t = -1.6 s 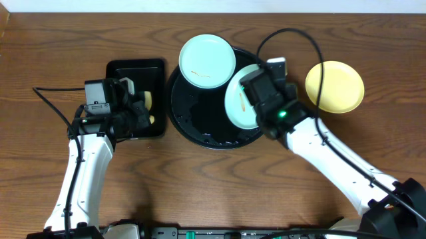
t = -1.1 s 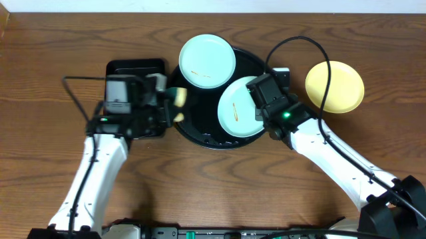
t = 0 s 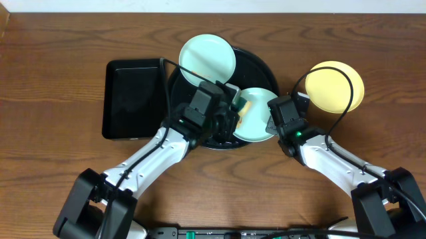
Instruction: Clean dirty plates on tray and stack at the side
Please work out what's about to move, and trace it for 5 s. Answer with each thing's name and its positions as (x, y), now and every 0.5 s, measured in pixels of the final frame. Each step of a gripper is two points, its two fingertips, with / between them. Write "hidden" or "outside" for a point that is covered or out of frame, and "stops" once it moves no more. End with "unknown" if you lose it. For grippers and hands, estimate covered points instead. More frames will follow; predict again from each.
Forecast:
yellow and green sponge: (240, 110) (243, 112) (246, 113) (248, 114) (249, 112) (251, 110) (252, 107) (251, 104) (250, 101) (249, 98) (250, 95)
robot's left gripper: (236, 115)/(237, 116) (238, 112)/(239, 113) (242, 119)/(243, 120) (243, 121)/(244, 121) (243, 121)/(245, 121) (246, 117)/(247, 118) (247, 113)/(248, 114) (247, 110)/(249, 111) (245, 104)/(246, 105) (245, 103)/(246, 103) (247, 98)/(248, 99)

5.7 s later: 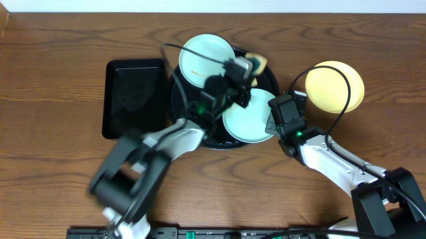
pale green plate: (250, 116) (251, 81) (245, 67) (238, 67) (250, 71) (288, 78) (337, 80) (340, 85) (336, 86) stops
yellow and green sponge: (254, 68) (176, 78) (143, 89) (146, 95) (147, 97) (147, 98) (146, 98) (146, 98) (146, 100) (146, 102) (146, 107)
robot's left gripper: (252, 68)/(253, 69) (167, 77)/(168, 77) (141, 98)/(142, 97) (149, 101)/(150, 101) (149, 103)/(151, 103) (149, 103)/(151, 103) (148, 104)/(149, 103) (148, 104)/(149, 103) (148, 107)/(150, 107) (148, 109)/(150, 108) (147, 114)/(148, 114)
robot's right gripper: (281, 117)/(281, 117) (281, 80)/(281, 80) (254, 48)/(254, 48) (246, 49)/(246, 49) (265, 64)/(265, 64) (355, 63)/(355, 63) (387, 81)/(387, 81) (365, 82)/(386, 93) (337, 93)/(349, 98) (270, 28)/(287, 19) (218, 47)/(232, 37)

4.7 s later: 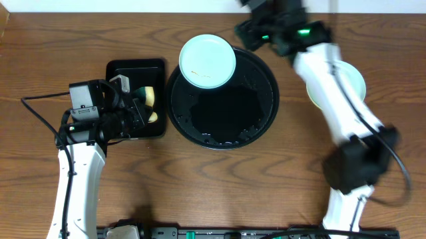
pale green plate: (207, 61) (207, 61) (207, 61) (207, 61) (208, 61) (209, 61) (209, 61) (207, 63) (211, 63) (228, 59) (256, 77)
yellow and green sponge: (146, 104) (143, 109) (141, 110) stops
robot's left gripper: (148, 109)/(150, 109) (143, 117)/(144, 117) (141, 116)/(142, 116) stops
robot's right gripper: (233, 31)/(248, 21) (218, 48)/(230, 38) (220, 46)/(228, 40) (222, 45)/(227, 41) (222, 47)/(226, 44) (226, 45)/(226, 45) (238, 24)/(250, 20) (226, 47)/(234, 43) (222, 49)/(222, 49) (256, 45)/(256, 45) (290, 76)/(290, 76)

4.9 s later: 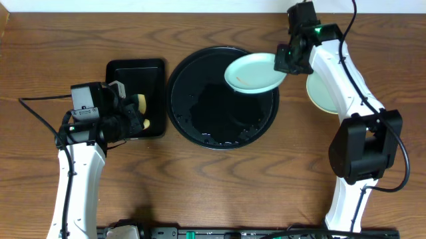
pale green plate: (256, 73) (259, 92) (259, 94) (259, 94) (259, 94) (259, 94) (259, 94) (259, 94) (260, 97) (260, 91) (258, 85)
robot's right gripper: (286, 70)/(286, 70) (288, 92)/(288, 92) (281, 82)/(301, 83) (286, 78)/(299, 76) (284, 88)/(293, 86) (275, 87)/(297, 84) (282, 86)/(289, 85) (284, 91)/(288, 90) (286, 91)/(286, 91) (286, 74)/(286, 74) (279, 74)/(279, 74)

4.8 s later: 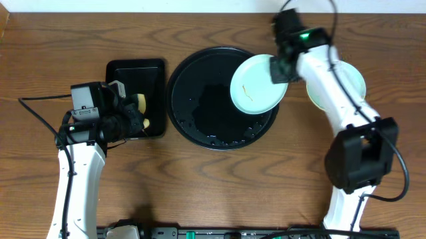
pale green plate: (259, 84) (256, 85) (252, 85) (250, 89) (250, 98) (251, 106) stops
yellow and green sponge: (139, 110) (137, 100) (136, 89) (153, 81) (192, 76) (225, 88) (240, 99) (250, 105) stops
robot's left gripper: (139, 116)/(141, 116) (139, 116)/(141, 116) (135, 98)/(137, 98) (153, 86)/(155, 86) (192, 78)/(194, 78) (223, 96)/(224, 97) (239, 107)/(241, 108) (243, 112)/(245, 113) (244, 116)/(245, 116) (247, 113)/(249, 113) (248, 116)/(249, 117)
robot's right gripper: (286, 76)/(286, 76) (263, 67)/(263, 67) (275, 76)/(275, 76) (279, 84)/(279, 84) (278, 96)/(278, 96) (280, 106)/(280, 106) stops

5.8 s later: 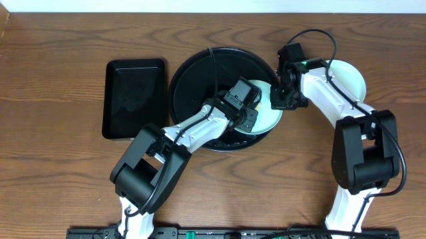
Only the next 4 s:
pale green plate: (254, 107) (254, 107) (254, 107) (254, 107) (254, 103) (254, 92) (251, 75) (241, 41) (248, 39)
yellow and green sponge: (252, 106) (251, 105) (249, 103) (246, 99) (229, 87) (193, 68) (158, 57) (133, 77) (138, 86)
robot's left gripper: (246, 115)/(247, 116) (244, 112)/(245, 112) (244, 110)/(246, 110) (237, 103)/(238, 104) (241, 94)/(242, 95) (227, 57)/(228, 58) (144, 69)/(145, 69) (137, 87)/(139, 87) (140, 92)/(142, 91)
robot's right gripper: (281, 106)/(281, 106) (281, 106)/(281, 106) (281, 106)/(281, 106) (281, 106)/(281, 106) (281, 106)/(281, 106) (281, 105)/(281, 105) (283, 49)/(283, 49) (266, 34)/(266, 34) (270, 35)/(270, 35)

